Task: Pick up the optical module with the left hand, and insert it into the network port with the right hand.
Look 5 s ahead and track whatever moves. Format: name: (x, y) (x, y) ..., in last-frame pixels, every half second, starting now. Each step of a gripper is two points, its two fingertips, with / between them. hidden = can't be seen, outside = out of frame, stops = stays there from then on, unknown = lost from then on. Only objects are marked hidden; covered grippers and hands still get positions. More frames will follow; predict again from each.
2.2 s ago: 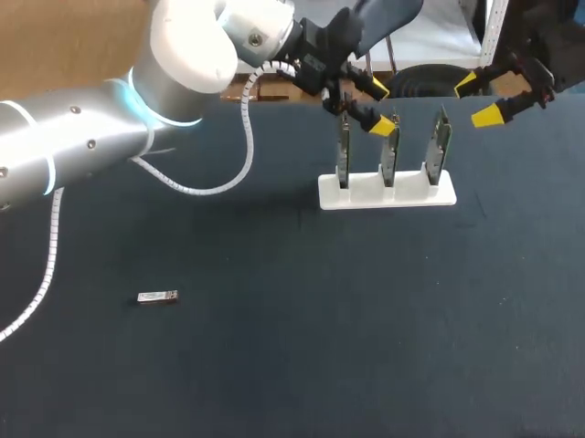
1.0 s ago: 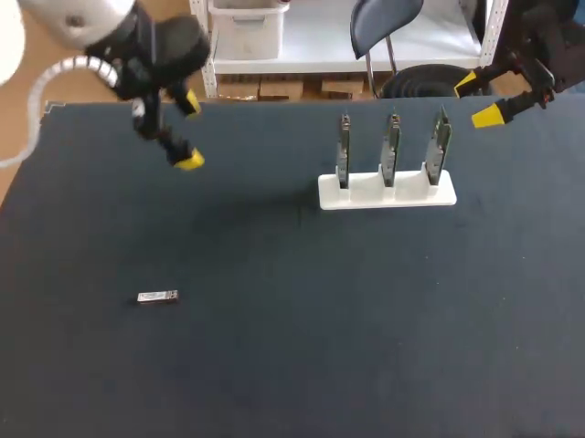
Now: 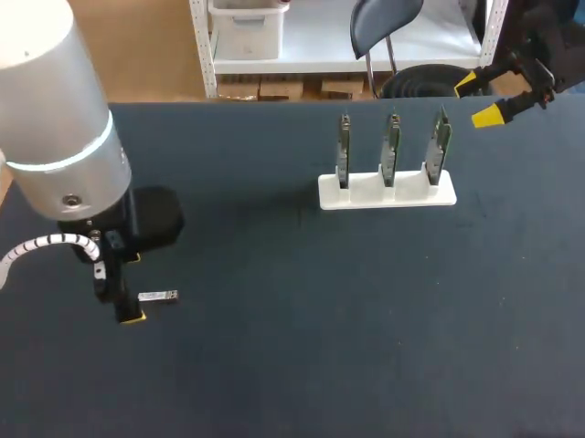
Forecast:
small silver optical module: (157, 297) (157, 297) (157, 297) (157, 297) (157, 297) (157, 297) (159, 300) (176, 265) (211, 154) (277, 74) (357, 40)
robot's left gripper: (133, 261)/(138, 315) (136, 270)/(133, 320) (136, 275)/(132, 321) (147, 273)/(143, 318) (149, 281)/(145, 325) (149, 290)/(145, 322) (150, 304)/(149, 311) (167, 269)/(167, 275) (203, 167)/(205, 172) (277, 66)/(280, 71) (361, 43)/(363, 48)

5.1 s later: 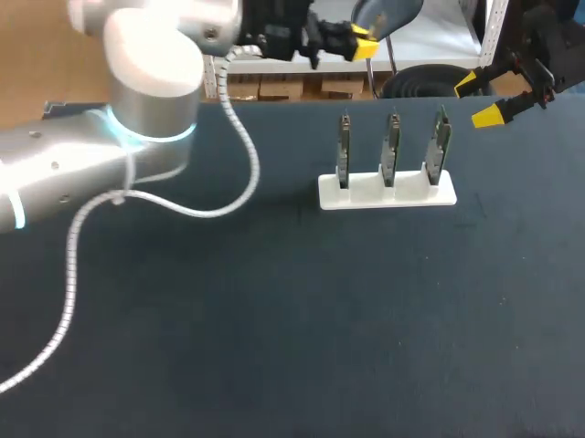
small silver optical module: (373, 34) (415, 45) (450, 57) (454, 69) (457, 74) (456, 76) (454, 77) (454, 79) stops
robot's left gripper: (374, 43)/(376, 48) (433, 58)/(434, 63) (450, 68)/(451, 73) (455, 79)/(457, 84) (458, 83)/(460, 88) (455, 86)/(457, 91) (454, 86)/(456, 90) (454, 87)/(456, 92) (456, 89)/(458, 93) stops
robot's right gripper: (472, 121)/(457, 94) (472, 121)/(457, 94) (472, 121)/(457, 94) (472, 121)/(457, 94) (472, 121)/(457, 94) (472, 121)/(457, 94) (472, 121)/(457, 94) (472, 121)/(457, 94) (472, 121)/(457, 94) (472, 121)/(457, 94) (472, 100)/(458, 70)

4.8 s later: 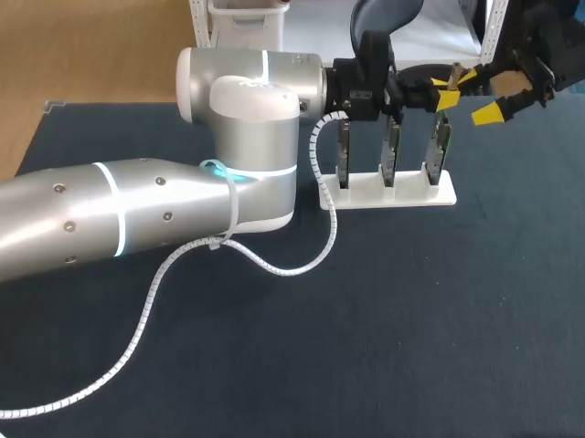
robot's left gripper: (453, 92)/(455, 96) (453, 92)/(455, 96) (453, 92)/(455, 96) (453, 92)/(455, 96) (453, 92)/(455, 96) (445, 84)/(458, 107) (436, 93)/(452, 124) (428, 100)/(441, 131) (425, 107)/(439, 137) (422, 111)/(435, 141) (422, 111)/(435, 141)
robot's right gripper: (472, 117)/(457, 89) (470, 85)/(456, 53) (459, 86)/(445, 54) (456, 83)/(445, 59) (451, 74)/(449, 69) (451, 73)/(449, 68) (451, 72)/(449, 67) (452, 71)/(450, 66) (452, 70)/(450, 65) (451, 71)/(449, 66) (450, 79)/(448, 74)

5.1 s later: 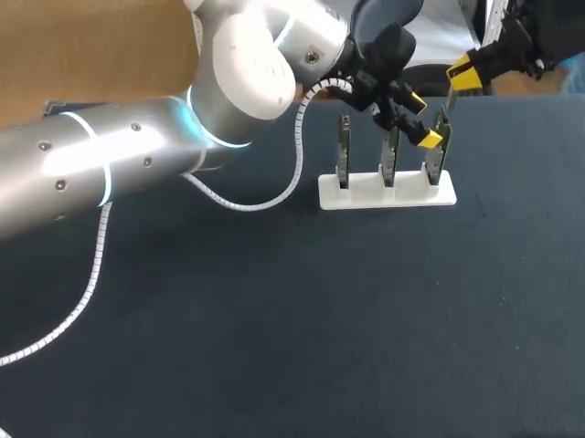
small silver optical module: (453, 93) (455, 101) (452, 106) (450, 105) (448, 109) (448, 111) (447, 111) (447, 111) (447, 111) (447, 111) (445, 118)
robot's right gripper: (451, 82)/(449, 77) (452, 91)/(450, 86) (449, 97)/(447, 92) (446, 96)/(444, 91) (445, 99)/(443, 94) (446, 104)/(441, 88) (459, 103)/(447, 71) (460, 94)/(448, 60) (453, 80)/(449, 68) (447, 83)/(447, 83) (447, 93)/(447, 92)

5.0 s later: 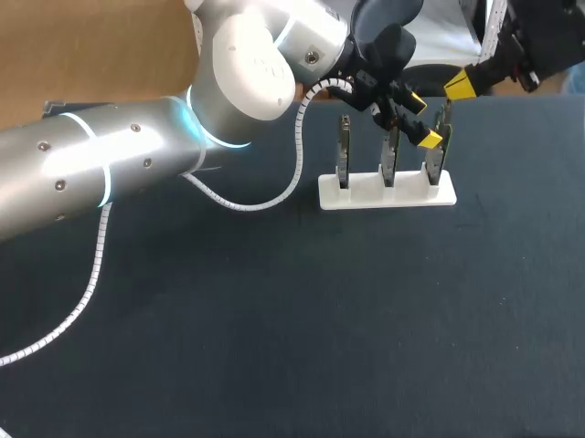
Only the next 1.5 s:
small silver optical module: (445, 118) (443, 128) stops
robot's right gripper: (447, 93)/(447, 92) (445, 106)/(445, 105) (445, 110)/(445, 110) (443, 110)/(443, 110)

